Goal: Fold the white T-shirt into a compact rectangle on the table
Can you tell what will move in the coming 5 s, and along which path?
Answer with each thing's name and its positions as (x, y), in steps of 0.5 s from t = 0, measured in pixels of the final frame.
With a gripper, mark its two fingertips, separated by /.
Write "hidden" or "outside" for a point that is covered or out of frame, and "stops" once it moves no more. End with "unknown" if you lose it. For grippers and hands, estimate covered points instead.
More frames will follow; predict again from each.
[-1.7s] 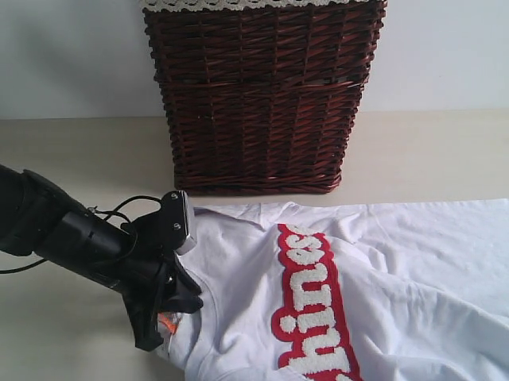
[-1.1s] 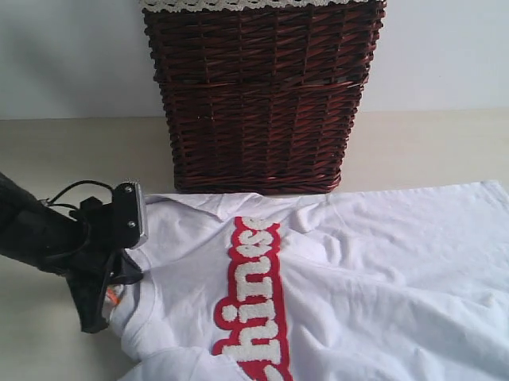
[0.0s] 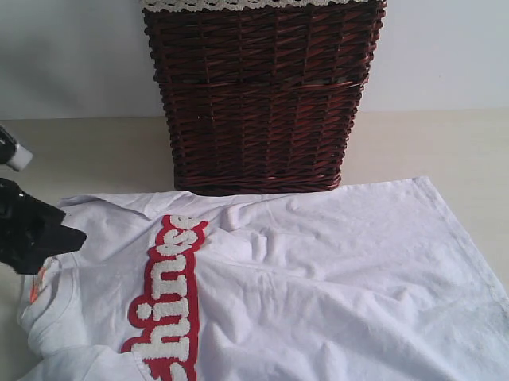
robot's left gripper: (62, 219)/(83, 243) (26, 359)/outside (27, 372)/outside outside outside (9, 300)/(9, 302) outside outside outside outside outside

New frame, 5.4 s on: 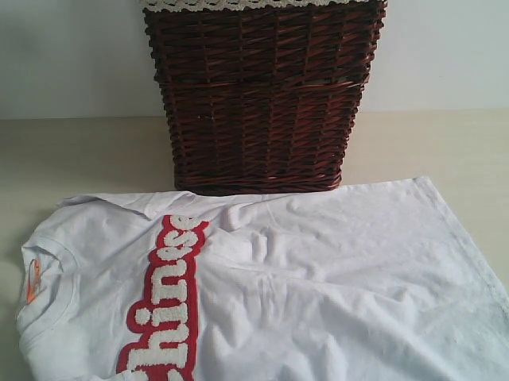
white T-shirt with red lettering: (265, 286) (265, 286) (265, 286) (265, 285) (264, 284) (264, 283) (256, 283) (248, 283) stops
robot's left gripper: outside (91, 175)/(91, 175) (130, 213)/(130, 213) (123, 177)/(124, 177) (133, 152)/(134, 152) (103, 230)/(103, 230) (93, 219)/(93, 219) (52, 174)/(52, 174) outside outside (3, 372)/(3, 373)

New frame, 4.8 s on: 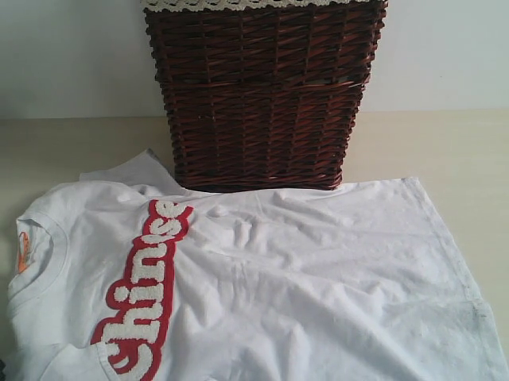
robot's left gripper: (2, 366)/(3, 378) (4, 368)/(4, 369) outside outside outside outside outside (52, 306)/(52, 307) (14, 302)/(15, 303) (9, 345)/(9, 345) (0, 367)/(0, 367)

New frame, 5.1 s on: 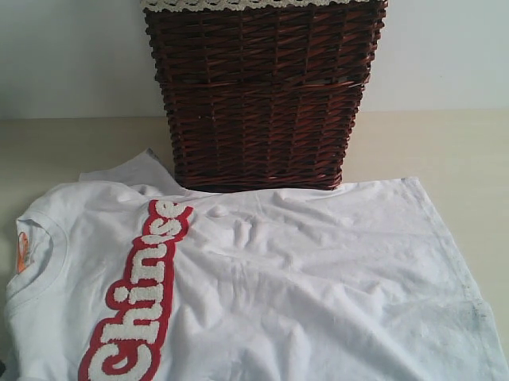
white T-shirt with red lettering: (247, 283) (243, 283) (238, 283) stops
robot's left gripper: (2, 368)/(2, 368) outside outside outside (61, 149)/(62, 149) (139, 178)/(139, 178) (129, 187)/(129, 187) (124, 149)/(124, 149) (80, 202)/(80, 202) (68, 270)/(69, 270) outside

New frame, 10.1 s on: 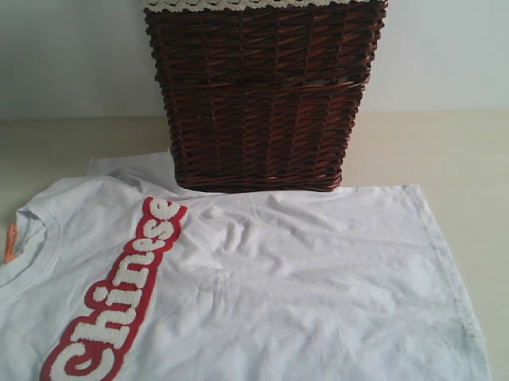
white T-shirt with red lettering: (235, 283) (235, 283) (235, 283) (235, 283) (247, 283) (257, 284) stops
robot's right gripper: outside outside outside (474, 284)/(474, 284) (438, 328)/(438, 328) (486, 312)/(486, 311) (478, 308)/(461, 250) (480, 287)/(477, 247) (501, 284)/outside outside/(507, 261) outside/(497, 230)

